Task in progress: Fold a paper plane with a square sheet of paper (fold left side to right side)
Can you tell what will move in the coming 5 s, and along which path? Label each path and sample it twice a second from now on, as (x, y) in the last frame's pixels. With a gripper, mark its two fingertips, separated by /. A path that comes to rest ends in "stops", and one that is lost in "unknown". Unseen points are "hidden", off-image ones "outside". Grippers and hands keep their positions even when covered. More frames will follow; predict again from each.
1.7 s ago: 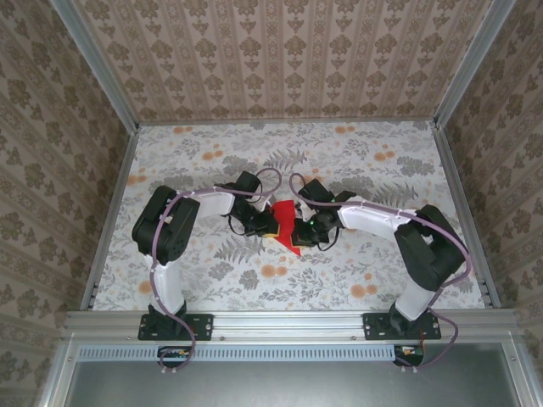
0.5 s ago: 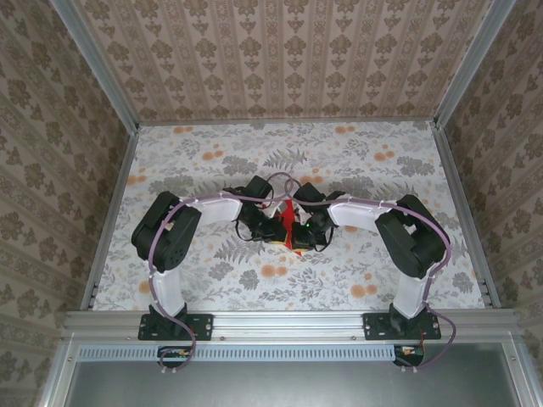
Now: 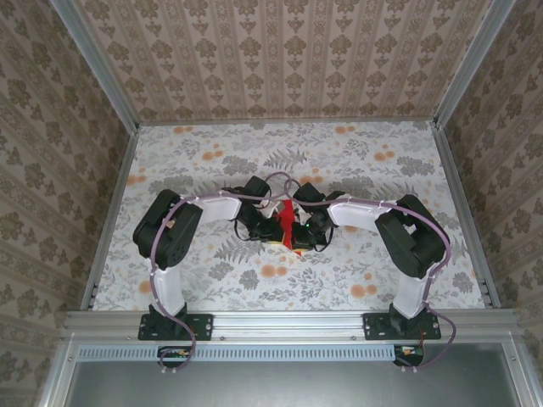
robot's left gripper: (281, 242)/(281, 242) (267, 235)/(267, 235) (251, 224)/(255, 223) (252, 231)/(260, 227) (261, 234)/(271, 228) (266, 233)/(275, 228) (271, 226)/(277, 222) (274, 221)/(277, 219) (276, 220)/(279, 218) (267, 220)/(276, 214) (268, 225)/(274, 221)
robot's right gripper: (296, 250)/(296, 250) (296, 250)/(296, 250) (295, 244)/(301, 244) (289, 232)/(302, 229) (293, 227)/(297, 227) (298, 228)/(298, 228) (299, 223)/(309, 222) (287, 244)/(298, 239) (288, 242)/(296, 238) (292, 241)/(292, 240) (288, 242)/(288, 242)

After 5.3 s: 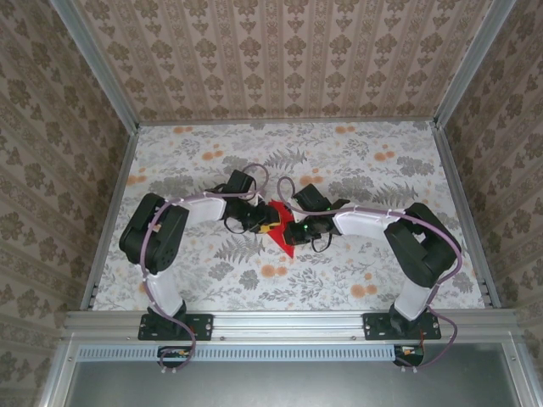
robot's right gripper: (286, 240)/(286, 240) (287, 242)/(287, 242) (286, 239)/(291, 239) (285, 232)/(290, 233) (287, 233)/(287, 233) (293, 234)/(293, 234) stops

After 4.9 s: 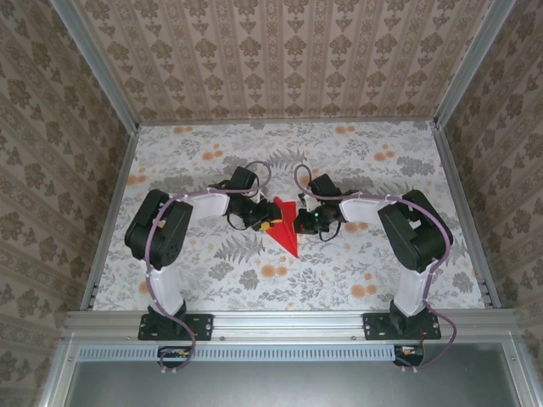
robot's left gripper: (273, 225)/(281, 221) (285, 210)/(289, 208) (286, 219)/(290, 216) (283, 222)/(287, 220) stops
robot's right gripper: (295, 231)/(295, 231) (295, 231)/(295, 231) (295, 232)/(295, 232) (295, 232)/(295, 232) (294, 232)/(295, 232) (294, 232)/(295, 232) (296, 227)/(301, 227) (286, 237)/(287, 238) (286, 243)/(286, 243) (288, 245)/(288, 245) (289, 249)/(289, 249)

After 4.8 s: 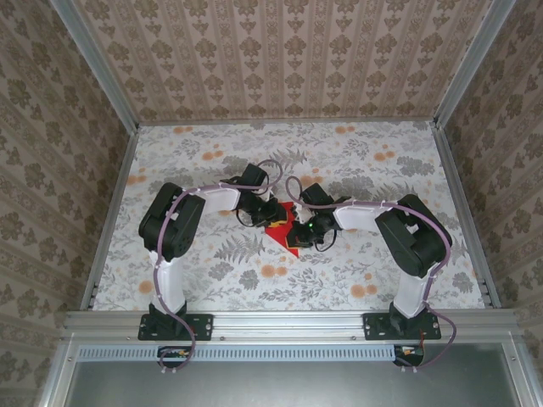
robot's left gripper: (281, 224)/(285, 222) (281, 224)/(285, 222) (281, 224)/(285, 222) (281, 225)/(285, 223) (281, 225)/(285, 223) (281, 225)/(285, 223) (277, 219)/(281, 217) (268, 204)/(272, 202) (254, 190)/(258, 188) (260, 205)/(264, 203) (278, 220)/(282, 218)
robot's right gripper: (288, 247)/(288, 247) (289, 249)/(289, 249) (293, 253)/(294, 253) (299, 259)/(299, 259) (291, 241)/(291, 241) stops

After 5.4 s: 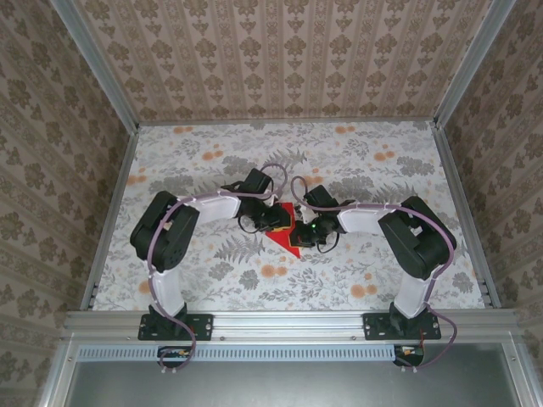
red folded paper: (282, 226) (282, 226) (282, 225) (283, 225) (284, 226) (285, 226) (286, 226) (283, 204) (274, 179) (274, 173) (279, 174)
robot's left gripper: (285, 228)/(289, 226) (287, 232)/(291, 230) (286, 229)/(289, 227) (274, 207)/(280, 204) (258, 194)/(265, 190) (276, 218)/(283, 214) (282, 214)/(288, 211) (286, 198)/(287, 198) (270, 160)/(270, 160) (271, 150)/(271, 150) (280, 155)/(280, 156)
robot's right gripper: (292, 245)/(292, 245) (292, 245)/(292, 245) (292, 245)/(292, 245) (293, 246)/(293, 246) (295, 216)/(307, 218) (306, 207)/(319, 212) (311, 204)/(324, 210) (315, 198)/(332, 207) (327, 181)/(342, 191) (302, 179)/(312, 181) (281, 181)/(287, 183)

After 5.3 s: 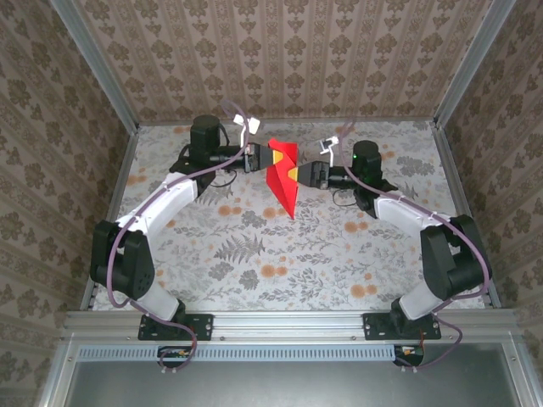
red folded paper: (283, 175) (284, 176) (286, 177) (288, 178) (299, 191) (307, 204) (301, 216) (301, 216) (296, 215) (289, 215) (289, 227)
robot's left gripper: (281, 156)/(281, 156) (284, 155)/(284, 155) (288, 158)/(288, 158) (285, 158)/(287, 159) (225, 157)/(240, 159) (191, 175)/(210, 171) (203, 186)/(219, 180) (248, 211)/(261, 203) (279, 208)/(283, 204) (270, 202)/(270, 202) (271, 212)/(272, 212)
robot's right gripper: (289, 174)/(295, 175) (289, 178)/(291, 177) (290, 178)/(291, 177) (295, 181)/(295, 181) (309, 184)/(309, 184) (304, 200)/(304, 199) (289, 226)/(300, 216) (307, 201)/(336, 197) (320, 192)/(346, 199) (306, 184)/(323, 186) (292, 204)/(301, 205)

